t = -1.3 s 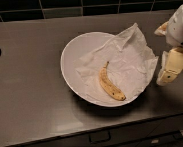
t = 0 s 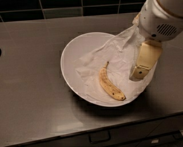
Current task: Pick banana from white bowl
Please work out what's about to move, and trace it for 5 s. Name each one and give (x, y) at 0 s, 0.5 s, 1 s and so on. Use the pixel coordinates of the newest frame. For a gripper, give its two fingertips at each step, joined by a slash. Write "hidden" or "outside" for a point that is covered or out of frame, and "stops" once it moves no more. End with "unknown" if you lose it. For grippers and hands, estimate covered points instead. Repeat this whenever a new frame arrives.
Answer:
robot gripper: (134, 79)/(134, 24) (131, 80)/(132, 24) (118, 82)/(126, 28) (101, 83)/(118, 33) (84, 85)/(110, 39) (85, 84)/(112, 45) (90, 83)/(114, 55) (91, 87)/(115, 60) (93, 89)/(115, 64) (95, 91)/(115, 66) (97, 92)/(116, 69)

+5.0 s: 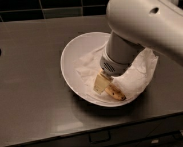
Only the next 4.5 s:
yellow banana: (110, 85) (110, 85) (110, 85) (110, 85) (109, 85) (109, 85) (108, 85) (107, 84) (102, 83) (95, 82)
robot gripper: (97, 92)/(116, 69) (98, 92)/(116, 70) (99, 91)/(114, 73) (101, 90)/(112, 77) (100, 91)/(112, 78) (100, 92)/(111, 79) (101, 91)/(109, 81) (102, 90)/(108, 81) (97, 90)/(102, 79) (91, 89)/(95, 76)

